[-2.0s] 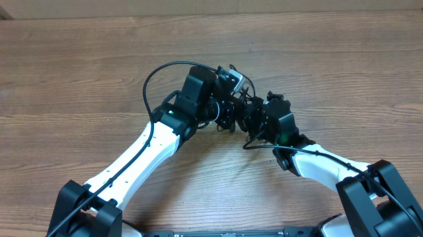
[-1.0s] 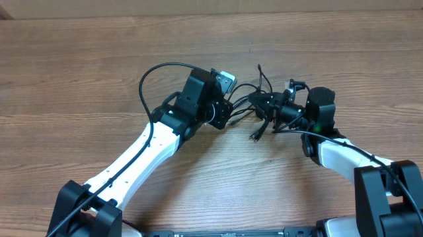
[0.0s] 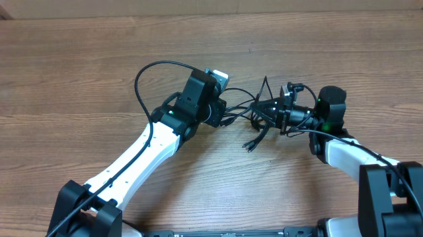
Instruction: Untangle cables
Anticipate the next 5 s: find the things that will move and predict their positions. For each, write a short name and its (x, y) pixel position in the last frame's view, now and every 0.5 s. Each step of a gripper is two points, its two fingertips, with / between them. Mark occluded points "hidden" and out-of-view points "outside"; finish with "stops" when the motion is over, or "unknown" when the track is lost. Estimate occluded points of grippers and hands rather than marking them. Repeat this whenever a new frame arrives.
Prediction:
robot's left gripper: (216, 101)/(216, 101) (216, 101)/(216, 101) (214, 103)/(214, 103) (217, 104)/(217, 104) (223, 107)/(223, 107) (223, 108)/(224, 108) (222, 107)/(222, 107) (225, 103)/(225, 103) (226, 104)/(226, 104) (226, 104)/(227, 104) (213, 98)/(240, 111)
robot's right gripper: (252, 107)/(252, 107) (254, 102)/(253, 112) (254, 101)/(255, 115) (261, 107)/(266, 126) (267, 102)/(272, 122) (264, 104)/(279, 115) (270, 116)/(294, 117) (260, 116)/(284, 110) (257, 117)/(273, 112) (262, 118)/(262, 117) (271, 115)/(271, 115)

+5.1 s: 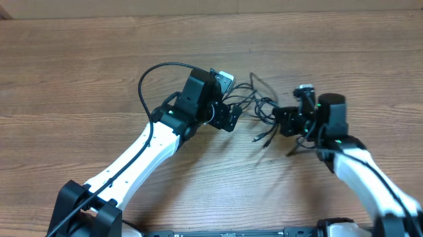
tangled black cables: (256, 107) (286, 65) (289, 92) (284, 101) (278, 111) (270, 117) (262, 118) (255, 118) (252, 117) (252, 118) (251, 122)
robot's left gripper: (213, 98)/(241, 112) (213, 98)/(241, 112) (220, 100)/(246, 116) (232, 91)/(255, 111) (246, 87)/(265, 112) (246, 90)/(265, 115) (222, 82)/(248, 101) (194, 82)/(223, 96) (182, 81)/(211, 93) (218, 78)/(238, 100) (211, 90)/(232, 109)
robot's right gripper: (276, 111)/(276, 111) (318, 77)/(318, 77) (318, 96)/(318, 96) (317, 104)/(317, 104) (302, 111)/(302, 111) (293, 114)/(293, 114) (289, 116)/(289, 116) (287, 117)/(287, 117) (286, 117)/(286, 117) (287, 116)/(287, 116) (278, 121)/(278, 121)

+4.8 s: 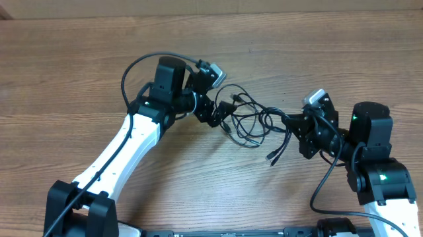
tangled black cables: (252, 120) (249, 126) (246, 126) (244, 124) (244, 122) (244, 120) (242, 122) (235, 124) (234, 126) (232, 129) (229, 128)
robot's left gripper: (214, 89)/(234, 109) (213, 92)/(235, 112) (195, 105)/(220, 121) (196, 113)/(219, 128) (193, 100)/(217, 115) (185, 73)/(214, 93) (216, 77)/(231, 110) (223, 81)/(233, 119) (228, 95)/(231, 123) (231, 104)/(233, 129) (234, 118)/(234, 118)
robot's right gripper: (284, 119)/(284, 119) (273, 123)/(273, 123) (271, 114)/(271, 114) (272, 108)/(272, 108) (275, 104)/(275, 104) (276, 103)/(276, 103) (271, 108)/(271, 108) (267, 112)/(267, 112) (263, 114)/(263, 114) stops

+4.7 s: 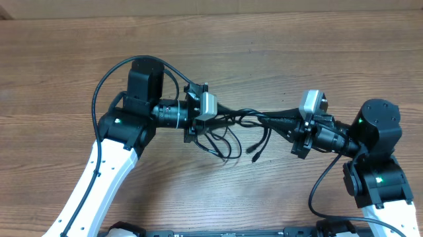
tangled black cables: (231, 130) (227, 126) (224, 123) (218, 119) (213, 117) (216, 124) (222, 135) stops
robot's left gripper: (234, 116)/(234, 121) (234, 118)/(234, 118) (228, 109)/(228, 109) (217, 98)/(217, 98) (217, 101)/(217, 101) (221, 111)/(221, 111) (220, 130)/(220, 131) (224, 127)/(224, 127) (223, 122)/(223, 122) stops
robot's right gripper: (262, 117)/(262, 117) (260, 122)/(262, 115) (253, 133)/(264, 99) (252, 131)/(265, 98) (254, 126)/(265, 102) (258, 120)/(270, 101) (259, 121)/(271, 98) (259, 125)/(269, 102) (255, 136)/(262, 111) (254, 147)/(257, 121) (255, 144)/(256, 128)

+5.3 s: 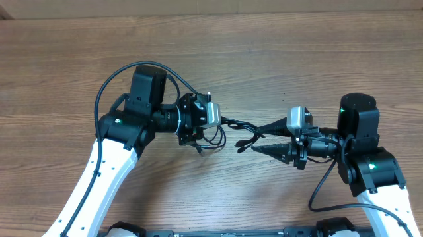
tangled black cables: (222, 134) (223, 136) (225, 136) (228, 137) (230, 140) (232, 143) (239, 147) (241, 145) stops
robot's left gripper: (225, 121)/(225, 121) (225, 132)/(225, 132) (226, 127)/(226, 127) (231, 119)/(231, 119) (236, 125)/(236, 125) (236, 127)/(236, 127) (250, 127)/(249, 127) stops
robot's right gripper: (255, 147)/(256, 132) (262, 115)/(264, 111) (261, 115)/(268, 101) (254, 139)/(260, 115) (256, 160)/(254, 128) (260, 168)/(254, 136) (260, 167)/(254, 138) (259, 163)/(255, 144) (257, 157)/(255, 148) (254, 149)/(254, 149) (255, 143)/(255, 143)

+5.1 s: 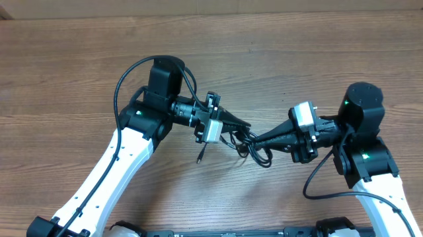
tangled black cables: (243, 143) (246, 145) (248, 151) (246, 149) (239, 139) (241, 134) (242, 132) (241, 133) (240, 131) stops
robot's left gripper: (250, 128)/(249, 128) (250, 137)/(249, 137) (259, 146)/(259, 146) (253, 141)/(253, 141) (241, 123)/(241, 123) (243, 118)/(243, 118) (244, 117)/(244, 117) (244, 115)/(244, 115) (245, 111)/(245, 111) stops
robot's right gripper: (255, 141)/(255, 141) (257, 132)/(257, 132) (258, 117)/(258, 117) (278, 103)/(283, 82) (286, 120)/(286, 98) (278, 128)/(277, 105) (260, 133)/(256, 116) (258, 130)/(255, 118) (258, 130)/(255, 118) (256, 130)/(253, 122) (251, 130)/(251, 130)

